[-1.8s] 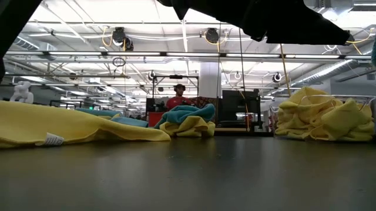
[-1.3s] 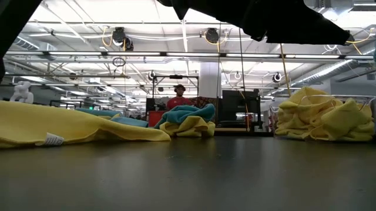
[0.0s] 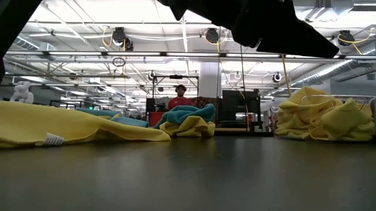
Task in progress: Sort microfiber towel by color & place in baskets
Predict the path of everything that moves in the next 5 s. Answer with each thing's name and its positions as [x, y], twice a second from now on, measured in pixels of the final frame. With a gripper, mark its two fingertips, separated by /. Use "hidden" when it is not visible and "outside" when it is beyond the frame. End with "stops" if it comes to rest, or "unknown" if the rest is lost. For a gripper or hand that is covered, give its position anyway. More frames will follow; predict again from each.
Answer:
yellow microfiber towel: [62, 125] [62, 125] [62, 125] [62, 125] [62, 125] [62, 126] [62, 129] [62, 132] [67, 130] [105, 109] [152, 84]
robot's left gripper: [330, 31]/[338, 31] [308, 50]/[312, 58] [246, 61]/[237, 68] [131, 69]/[107, 64] [101, 72]/[76, 68] [74, 92]/[47, 92] [64, 105]/[38, 104] [52, 127]/[27, 130] [50, 128]/[44, 128] [93, 103]/[92, 103] [154, 41]/[154, 41]

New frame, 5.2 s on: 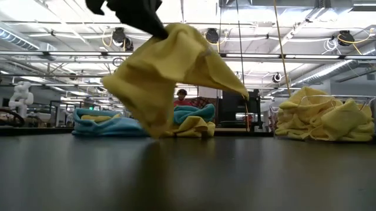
yellow microfiber towel: [170, 73] [187, 49] [194, 31] [215, 27] [246, 30] [278, 33] [300, 45] [315, 59] [311, 82] [310, 107] [309, 113]
robot's left gripper: [169, 26]/[169, 26] outside outside outside outside outside [201, 19]/[189, 11] [214, 17]/[200, 6] [216, 0]/outside stops
robot's right gripper: outside outside/[210, 5] [188, 1]/[195, 11] [176, 4]/[181, 8] [201, 13]/[201, 13] [253, 32]/[253, 32] [287, 49]/[287, 49] [299, 60]/[299, 60] [296, 86]/[296, 86] [299, 117]/[300, 117] [299, 130]/[300, 130]

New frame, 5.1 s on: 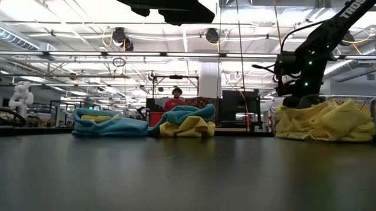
yellow microfiber towel: [309, 114] [308, 101] [309, 103] [309, 106] [309, 110] [309, 114] [309, 108] stops
robot's left gripper: outside outside outside outside [215, 1]/outside [212, 6]/outside [213, 9]/outside [215, 34]/[210, 29] [204, 62]/[208, 63] [167, 96]/[169, 99] [137, 110]/[140, 115]
robot's right gripper: [299, 129]/[300, 128] [293, 109]/[299, 108] [289, 90]/[299, 91] [295, 92]/[295, 92] [299, 116]/[299, 116] [302, 128]/[303, 128] [292, 103]/[295, 104] [286, 77]/[290, 82] [285, 53]/[283, 63] [286, 46]/[282, 57] [288, 48]/[281, 58]

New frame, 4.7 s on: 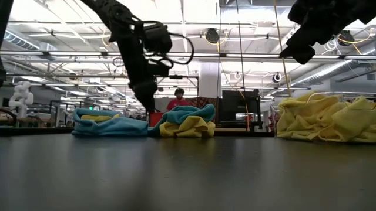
blue microfiber towel: [108, 124] [108, 124] [98, 124] [96, 103] [106, 80] [121, 72] [118, 78] [114, 85] [107, 96] [94, 114] [94, 122]
robot's left gripper: [149, 101]/[152, 106] [131, 121]/[133, 127] [118, 121]/[118, 121] [120, 62]/[120, 62] [121, 13]/[121, 13] outside outside outside [138, 29]/[138, 29] [128, 63]/[127, 63] [120, 96]/[112, 96]
robot's right gripper: [286, 45]/[280, 55] [290, 49]/[283, 60] [289, 51]/[281, 61] [288, 50]/[278, 61] [275, 48]/[265, 60] [270, 61]/[261, 71] [265, 54]/[256, 65] [265, 54]/[255, 65] [259, 46]/[250, 57] [261, 44]/[251, 56] [270, 38]/[257, 51]

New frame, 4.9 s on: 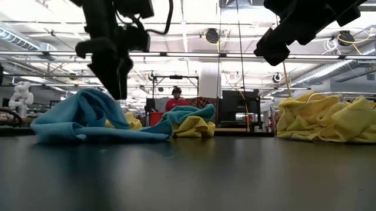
blue microfiber towel: [94, 121] [94, 123] [101, 125] [131, 108] [179, 63] [205, 26] [209, 14] [209, 5] [210, 4] [235, 14] [333, 14]
robot's left gripper: [125, 88]/[119, 88] [117, 112]/[108, 110] [111, 133]/[103, 136] [132, 119]/[131, 119] [198, 42]/[198, 42] [219, 8]/[218, 8] outside outside outside outside [221, 6]/outside
robot's right gripper: [267, 40]/[256, 53] [273, 36]/[260, 50] [273, 36]/[260, 50] [299, 19]/[279, 39] [287, 11]/[266, 33] outside/[240, 13] outside/[217, 14] outside/[207, 3] outside [232, 3]/[231, 4] outside

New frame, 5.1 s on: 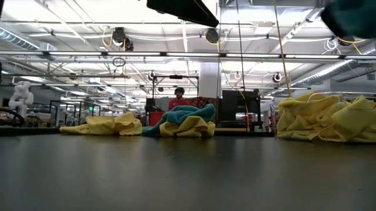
robot's left gripper: [219, 10]/[209, 3] [218, 13]/[209, 5] [217, 20]/[207, 13] [214, 27]/[204, 21] [213, 27]/[203, 21] [213, 27]/[203, 21] [235, 2]/outside [262, 6]/outside [264, 6]/outside [263, 8]/outside [263, 17]/[262, 8]

